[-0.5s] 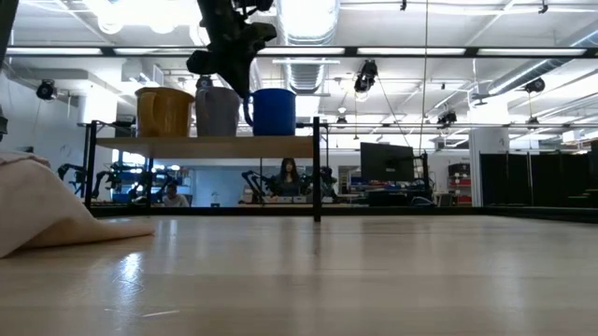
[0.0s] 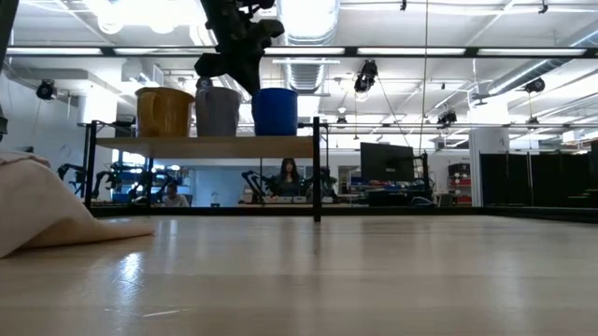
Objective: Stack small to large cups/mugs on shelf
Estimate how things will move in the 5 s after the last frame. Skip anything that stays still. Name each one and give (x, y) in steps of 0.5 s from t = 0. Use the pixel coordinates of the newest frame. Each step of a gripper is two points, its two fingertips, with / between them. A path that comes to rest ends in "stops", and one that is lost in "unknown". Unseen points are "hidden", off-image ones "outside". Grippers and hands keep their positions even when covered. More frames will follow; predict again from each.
robot's left gripper: (254, 94)/(254, 94) (262, 91)/(262, 91) (247, 54)/(247, 54) outside outside outside outside outside outside outside outside
robot's right gripper: outside outside (377, 4)/(377, 4) (331, 76)/(331, 76) (308, 93)/(308, 93) (295, 108)/(295, 108) (304, 103)/(304, 103) outside outside outside outside

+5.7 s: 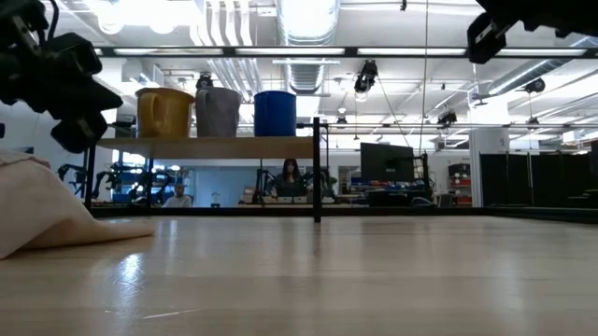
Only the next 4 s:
robot's left gripper: (114, 105)/(114, 105) (107, 119)/(107, 119) (107, 124)/(107, 124) stops
robot's right gripper: outside (472, 32)/(471, 32) (464, 114)/(464, 114) stops

